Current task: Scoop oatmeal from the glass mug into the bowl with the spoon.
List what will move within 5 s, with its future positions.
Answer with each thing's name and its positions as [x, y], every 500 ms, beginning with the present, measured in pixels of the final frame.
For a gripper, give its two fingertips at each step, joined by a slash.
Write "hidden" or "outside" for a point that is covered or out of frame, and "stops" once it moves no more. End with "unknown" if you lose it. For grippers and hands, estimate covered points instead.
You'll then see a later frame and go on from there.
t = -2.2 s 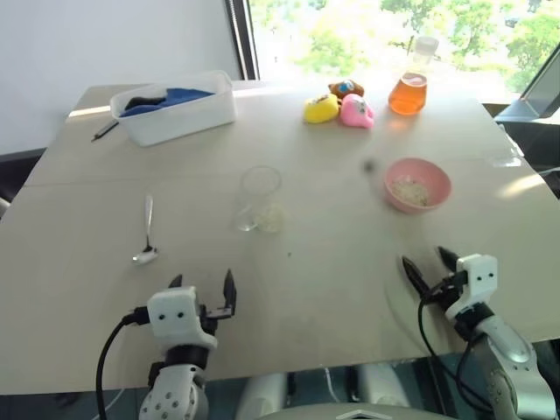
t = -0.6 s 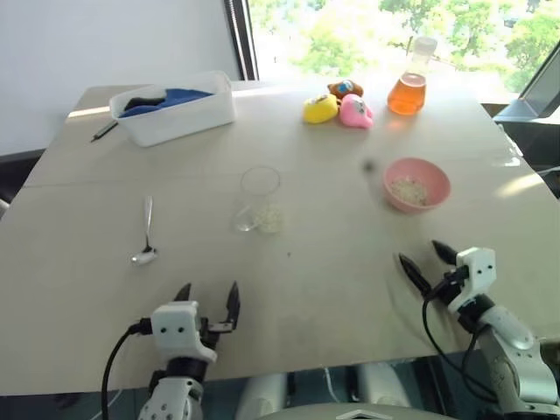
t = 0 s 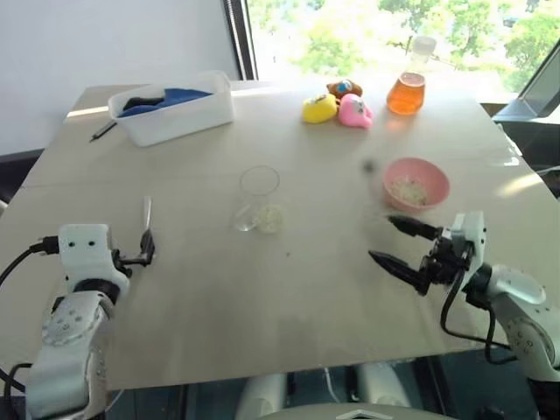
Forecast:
metal spoon: [147, 234] [150, 232] [153, 228] [152, 235] [198, 253] [258, 275] [287, 270] [298, 260] [302, 254] [314, 243] [327, 234]
left gripper: [100, 233]/[148, 229] [112, 233]/[159, 232] [121, 230]/[165, 230] [145, 235]/[156, 236] [195, 255]/[199, 258] [253, 278]/[256, 282] [282, 272]/[285, 276] [292, 263]/[295, 267] [288, 253]/[298, 265] [244, 229]/[272, 248] [214, 207]/[246, 220]
right gripper: [368, 251]/[388, 217] [361, 258]/[376, 215] [358, 273]/[368, 222] [356, 269]/[367, 219] [343, 260]/[356, 223] [326, 248]/[342, 227] [315, 238]/[328, 229] [314, 227]/[319, 222] [315, 221]/[317, 218] [331, 210]/[333, 207] [344, 201]/[347, 199]

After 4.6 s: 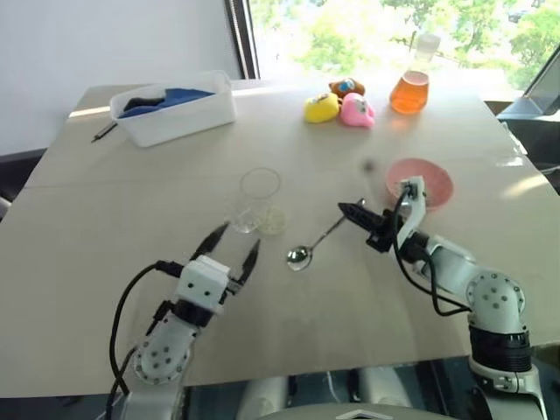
metal spoon: [321, 238] [329, 233] [328, 234] [327, 235] [327, 235] [333, 185] [311, 155] [299, 173] [293, 196] [302, 181] [319, 159]
clear glass mug: [262, 201] [262, 201] [255, 203] [249, 207] [253, 208] [254, 208] [259, 206] [271, 204] [281, 203] [285, 202] [294, 195]
left gripper: [229, 221]/[260, 238] [210, 204]/[242, 215] [206, 193]/[237, 208] [213, 192]/[228, 204] [221, 186]/[227, 190] [223, 185]/[228, 189] [232, 181]/[236, 185] [247, 180]/[251, 184] [261, 179]/[265, 184] [265, 177]/[269, 181] [273, 169]/[277, 173]
right gripper: [338, 206]/[340, 203] [346, 199]/[348, 198] [345, 201]/[348, 200] [343, 202]/[346, 200] [344, 201]/[347, 200] [352, 151]/[356, 149] [328, 115]/[331, 113] [303, 140]/[307, 136] [286, 170]/[291, 165] [303, 148]/[306, 145] [330, 122]/[334, 118]

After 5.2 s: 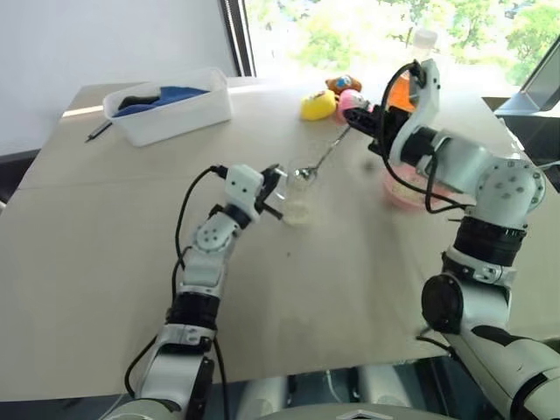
metal spoon: [327, 151] [350, 137] [378, 115] [373, 126] [372, 129] [430, 118] [449, 153] [433, 151] [415, 150] [383, 147] [350, 143]
clear glass mug: [298, 191] [316, 175] [322, 164] [326, 165] [327, 162] [337, 163] [336, 167] [333, 174] [330, 179] [325, 179] [321, 179]
left gripper: [277, 165]/[281, 169] [295, 149]/[298, 153] [295, 141]/[299, 144] [302, 140]/[306, 144] [304, 138]/[308, 143] [313, 139]/[317, 144] [314, 144]/[318, 149] [310, 149]/[314, 153] [307, 151]/[311, 156] [302, 152]/[307, 156] [298, 152]/[302, 157]
right gripper: [343, 113]/[347, 109] [376, 101]/[380, 97] [409, 86]/[413, 82] [403, 105]/[406, 102] [404, 112]/[408, 108] [470, 105]/[473, 101] [490, 140]/[493, 136] [456, 121]/[459, 117] [420, 113]/[425, 109] [392, 109]/[396, 105] [364, 106]/[367, 102]

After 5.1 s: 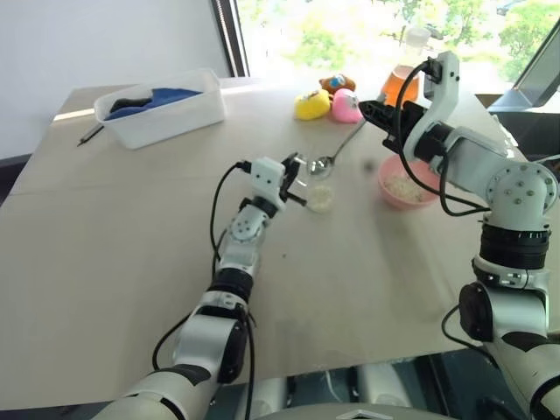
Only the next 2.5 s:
metal spoon: [344, 143] [302, 180] [283, 185] [281, 187] [285, 191] [286, 192]
clear glass mug: [320, 179] [295, 186] [274, 191] [272, 193] stops
left gripper: [297, 152]/[301, 157] [271, 163]/[275, 167] [249, 170]/[254, 174] [242, 172]/[255, 180] [232, 184]/[258, 197] [227, 198]/[255, 210]
right gripper: [358, 105]/[361, 102] [360, 84]/[367, 81] [373, 76]/[381, 73] [373, 82]/[382, 79] [380, 108]/[392, 104] [391, 138]/[408, 134]

